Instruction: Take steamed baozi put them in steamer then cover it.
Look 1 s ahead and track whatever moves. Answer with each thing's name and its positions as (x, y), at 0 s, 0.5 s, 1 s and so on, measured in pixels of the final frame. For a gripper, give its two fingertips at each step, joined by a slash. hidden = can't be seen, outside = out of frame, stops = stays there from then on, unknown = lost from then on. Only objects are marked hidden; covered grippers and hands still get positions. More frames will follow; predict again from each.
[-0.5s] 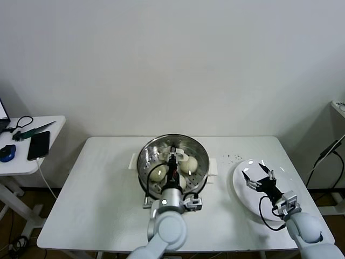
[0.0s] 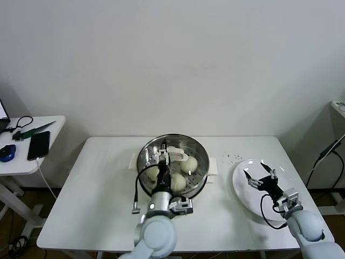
robot's left gripper: (164, 140)/(168, 153) (144, 142)/(156, 157) (115, 145)/(137, 156)

